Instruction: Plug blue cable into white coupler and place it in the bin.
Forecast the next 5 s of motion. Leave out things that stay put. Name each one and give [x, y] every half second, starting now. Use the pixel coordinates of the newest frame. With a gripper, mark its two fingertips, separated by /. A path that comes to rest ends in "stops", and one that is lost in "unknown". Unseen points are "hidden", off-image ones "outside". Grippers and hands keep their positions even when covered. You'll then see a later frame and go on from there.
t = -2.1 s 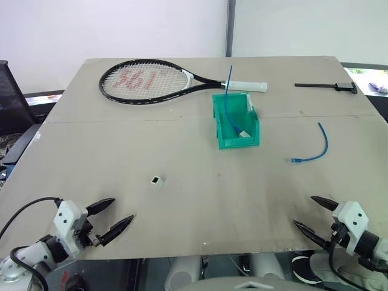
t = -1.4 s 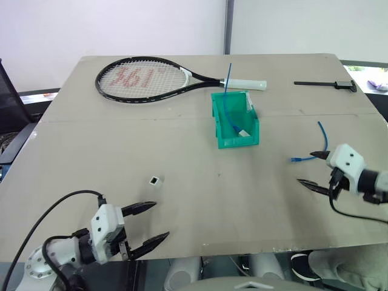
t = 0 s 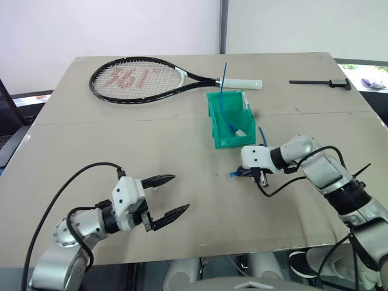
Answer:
blue network cable: [259, 159] [263, 160] [262, 159] [265, 160] [271, 173] [269, 177] [267, 167] [281, 149] [306, 122] [310, 122] [305, 119]
left gripper: [176, 176]/[190, 205] [199, 167]/[212, 194] [218, 166]/[227, 187] [236, 167]/[239, 173] [233, 162]/[237, 169] [225, 154]/[227, 177] [229, 167]/[230, 172] [241, 152]/[243, 157] [257, 133]/[259, 139] [254, 134]/[257, 144] [214, 131]/[221, 152]
right gripper: [237, 169]/[236, 175] [249, 156]/[249, 188] [286, 162]/[273, 194] [294, 168]/[276, 196] [286, 175]/[265, 195] [285, 180]/[263, 200] [291, 189]/[269, 210] [285, 170]/[266, 182] [272, 136]/[262, 136] [266, 132]/[262, 133] [262, 133]/[258, 134]

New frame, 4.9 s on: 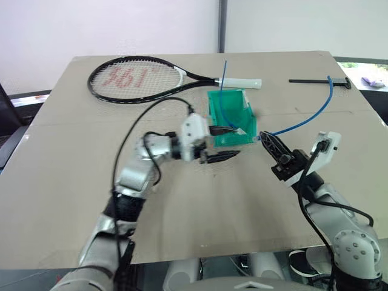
blue network cable: [309, 119] [293, 120] [283, 120] [275, 118] [268, 109] [239, 112] [230, 122] [227, 126] [213, 135] [212, 137] [203, 128]
white coupler: hidden [151, 184] [154, 182] [172, 179] [214, 174] [229, 174] [230, 174] [230, 174] [230, 174] [232, 175] [227, 166]
left gripper: [237, 129]/[241, 152] [164, 143]/[178, 159] [155, 166]/[171, 177] [172, 175]/[183, 183] [216, 172]/[222, 181] [231, 172]/[235, 180] [232, 172]/[236, 180] [232, 172]/[236, 180] [232, 172]/[236, 180] [233, 173]/[238, 181] [229, 165]/[234, 172]
right gripper: [264, 132]/[260, 133] [255, 135]/[252, 138] [248, 137]/[245, 140] [245, 140]/[242, 144] [244, 145]/[241, 149] [231, 155]/[229, 160] [228, 161]/[227, 167] [230, 163]/[228, 169] [228, 165]/[228, 172] [227, 167]/[228, 173] [239, 158]/[234, 171]

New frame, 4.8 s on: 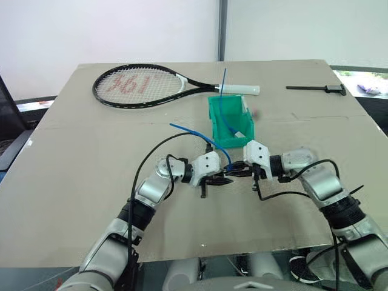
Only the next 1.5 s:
blue network cable: [209, 140] [195, 110] [210, 78] [218, 80]
white coupler: [227, 175] [226, 153] [236, 124] [239, 121]
left gripper: [229, 173]/[233, 181] [229, 152]/[234, 158] [239, 123]/[243, 128] [243, 102]/[252, 109]
right gripper: [224, 167]/[224, 174] [262, 143]/[249, 166] [299, 145]/[274, 163] [323, 145]/[290, 161]

